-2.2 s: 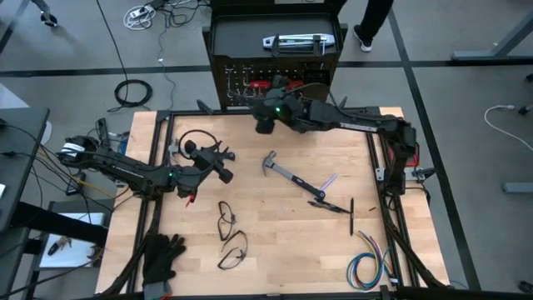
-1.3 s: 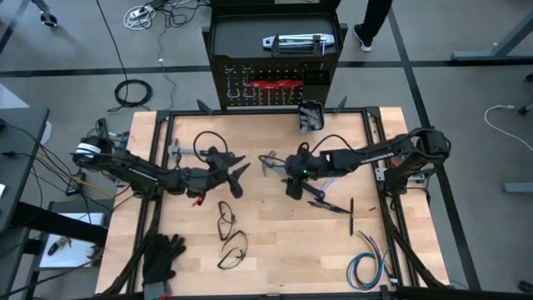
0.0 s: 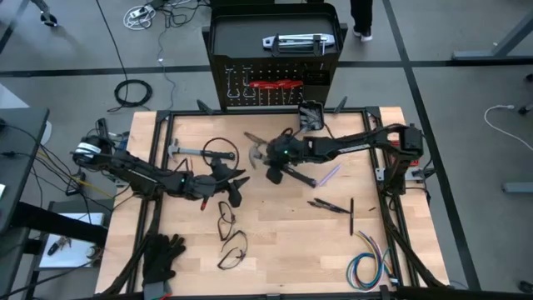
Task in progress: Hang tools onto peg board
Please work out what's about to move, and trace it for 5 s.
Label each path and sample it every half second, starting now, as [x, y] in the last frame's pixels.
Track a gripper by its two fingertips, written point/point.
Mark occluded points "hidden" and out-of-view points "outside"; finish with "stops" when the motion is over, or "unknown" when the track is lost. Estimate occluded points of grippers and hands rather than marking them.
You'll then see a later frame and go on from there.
claw hammer with black grip: [282, 167] [263, 152] [247, 160] [244, 162] [245, 161] [246, 159] [247, 159] [247, 161] [247, 160] [247, 158] [247, 155]
robot's left gripper: [246, 172]/[249, 177] [226, 160]/[231, 164] [231, 168]/[233, 173] [233, 159]/[234, 164] [237, 156]/[239, 162] [236, 151]/[240, 163] [247, 150]/[249, 161] [249, 154]/[250, 162] [248, 150]/[249, 158] stops
robot's right gripper: [265, 163]/[266, 159] [252, 139]/[255, 136] [232, 151]/[234, 148] [232, 151]/[233, 147] [232, 152]/[233, 148] [234, 148]/[235, 144] [234, 151]/[234, 147] [235, 157]/[234, 154] [234, 159]/[234, 155] [234, 160]/[233, 156] [235, 160]/[235, 151]

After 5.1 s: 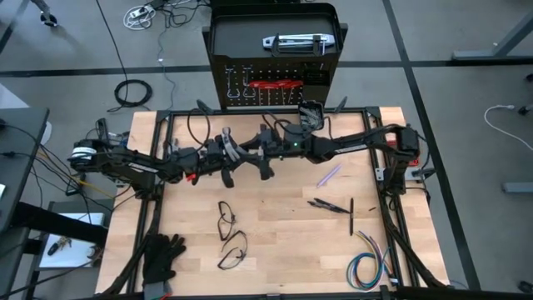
claw hammer with black grip: [247, 155] [244, 143] [243, 127] [243, 108] [243, 100] [242, 95] [242, 92] [242, 92] [241, 94] stops
robot's left gripper: [249, 151]/[249, 153] [245, 149]/[246, 150] [245, 116]/[246, 117] [244, 104]/[246, 105] [240, 99]/[242, 99] [242, 93]/[244, 94] [239, 91]/[241, 91] [238, 89]/[242, 90] [238, 90]/[243, 91] [234, 94]/[243, 96] [222, 104]/[233, 109]
robot's right gripper: [237, 158]/[237, 149] [265, 158]/[269, 143] [272, 167]/[278, 158] [270, 172]/[274, 161] [273, 167]/[277, 156] stops

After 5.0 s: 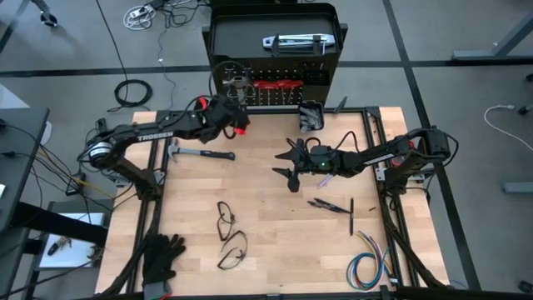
robot's left gripper: [222, 104]/[233, 109] [213, 107]/[222, 115] [235, 111]/[239, 120] [239, 99]/[241, 108] [238, 90]/[242, 99] [238, 86]/[241, 95] [238, 79]/[241, 88] [236, 76]/[238, 85] [236, 75]/[239, 84] [230, 82]/[236, 91] [224, 145]/[229, 155]

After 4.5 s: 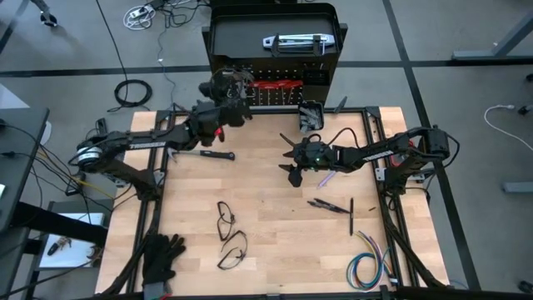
claw hammer with black grip: [201, 152] [201, 152] [201, 152] [204, 155] [218, 168] [225, 178] [225, 178] [226, 177] [228, 176] [227, 175] [212, 168]
robot's left gripper: [230, 82]/[236, 91] [224, 145]/[229, 155] [199, 156]/[208, 161] [195, 144]/[205, 147] [221, 161]/[228, 166] [227, 161]/[231, 171] [213, 177]/[220, 184] [198, 177]/[206, 184] [190, 175]/[198, 182] [196, 164]/[204, 170] [189, 136]/[196, 144]
robot's right gripper: [279, 166]/[283, 156] [276, 173]/[277, 161] [270, 168]/[273, 158] [269, 168]/[271, 158] [269, 171]/[270, 161] [270, 172]/[272, 163] [271, 176]/[273, 166] stops

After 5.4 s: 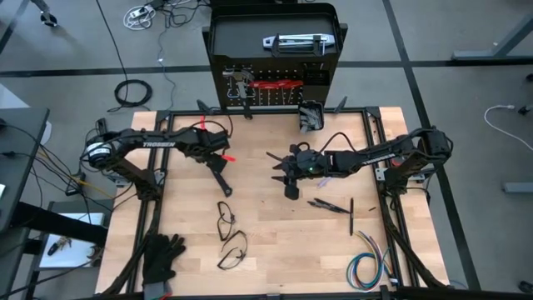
claw hammer with black grip: [212, 168] [212, 166] [201, 166] [210, 161] [220, 161] [220, 161] [220, 161] [221, 161] [227, 152] [235, 129] [238, 113]
robot's left gripper: [201, 155]/[210, 160] [203, 158]/[213, 160] [207, 160]/[210, 163] [211, 161]/[212, 163] [226, 154]/[226, 154] [230, 146]/[235, 150] [227, 152]/[233, 157] [235, 157]/[237, 158] [239, 145]/[240, 146] [242, 117]/[245, 119] [239, 101]/[241, 102]
robot's right gripper: [272, 178]/[273, 169] [272, 183]/[272, 174] [274, 184]/[274, 175] [274, 184]/[274, 175] [277, 177]/[278, 168] [275, 180]/[275, 171] [275, 181]/[275, 172] [277, 182]/[277, 172] [279, 180]/[279, 171] [283, 169]/[285, 160] [283, 171]/[284, 162]

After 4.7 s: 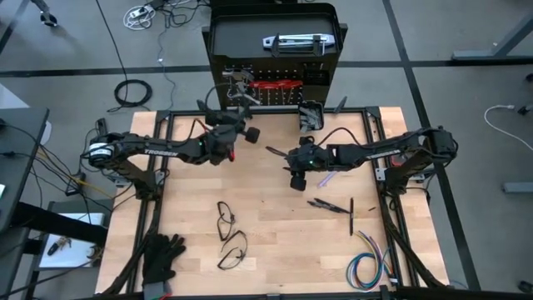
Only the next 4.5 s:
claw hammer with black grip: [239, 120] [238, 109] [237, 101] stops
robot's left gripper: [241, 109]/[243, 110] [238, 97]/[240, 98] [236, 89]/[238, 90] [234, 89]/[237, 90] [230, 92]/[239, 94] [229, 99]/[241, 103] [232, 116]/[242, 124] [246, 130]/[253, 139] [259, 156]/[262, 167] [264, 164]/[267, 175]
robot's right gripper: [283, 169]/[285, 160] [282, 171]/[284, 162] [281, 171]/[282, 162] [280, 173]/[281, 164] [280, 173]/[281, 164] [282, 173]/[283, 164] [287, 170]/[288, 162] [277, 172]/[280, 164] [279, 185]/[282, 178] [278, 193]/[282, 187]

